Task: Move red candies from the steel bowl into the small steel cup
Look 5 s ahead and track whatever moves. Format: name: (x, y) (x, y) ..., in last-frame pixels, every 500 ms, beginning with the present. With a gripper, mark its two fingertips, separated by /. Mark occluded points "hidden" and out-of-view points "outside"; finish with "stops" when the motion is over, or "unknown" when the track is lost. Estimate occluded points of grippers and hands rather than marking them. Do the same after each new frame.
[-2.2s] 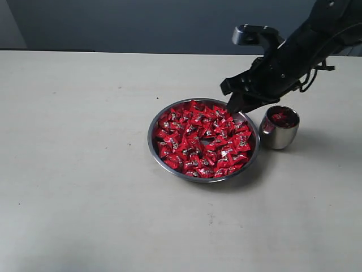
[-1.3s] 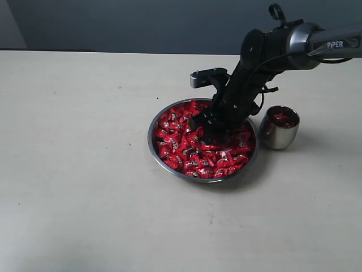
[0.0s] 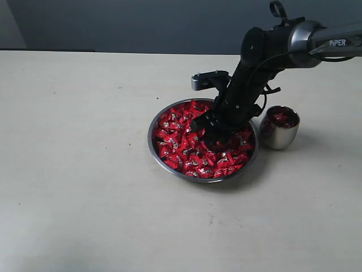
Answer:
red wrapped candy: (210, 146) (208, 138) (217, 111) (281, 96) (287, 111) (286, 112) stops
red wrapped candy: (222, 135) (222, 135) (222, 135) (222, 135) (222, 135) (222, 135) (222, 135) (222, 135) (222, 137) (226, 115) (253, 92)
robot's right gripper: (206, 149)/(219, 144) (210, 139)/(210, 139) (222, 113)/(222, 113) (288, 103)/(288, 103) (287, 112)/(294, 112) (274, 91)/(289, 92) (212, 124)/(229, 119) (204, 131)/(220, 123) (210, 142)/(224, 136) (211, 119)/(218, 116) (253, 75)/(262, 73)

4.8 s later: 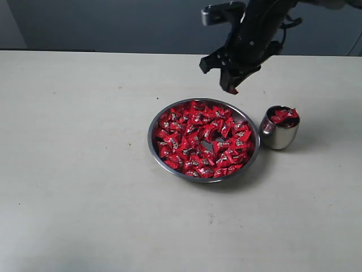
red wrapped candy: (231, 88) (284, 97) (280, 105) (276, 111) (276, 110) (276, 109) (277, 110) stops
red wrapped candy: (220, 146) (220, 146) (220, 146) (220, 146) (220, 146) (220, 146) (220, 146) (219, 146) (218, 140) (222, 131) (245, 122)
robot's right gripper: (225, 88)/(233, 86) (275, 95)/(284, 94) (270, 108)/(278, 107) (268, 106)/(284, 103) (276, 88)/(280, 87) (274, 105)/(274, 105) (258, 89)/(259, 89) (202, 129)/(216, 124) (210, 147)/(223, 139) (210, 122)/(216, 119) (266, 89)/(273, 87)

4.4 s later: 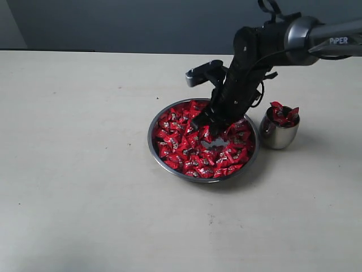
red wrapped candy: (218, 133) (240, 124) (263, 116) (277, 110) (277, 110) (275, 112) stops
robot's right gripper: (212, 134)/(218, 131) (250, 83)/(257, 81) (265, 103)/(272, 103) (274, 108)/(281, 106) (271, 108)/(285, 104) (274, 96)/(289, 92) (279, 83)/(295, 80) (318, 47)/(318, 47) outside outside outside

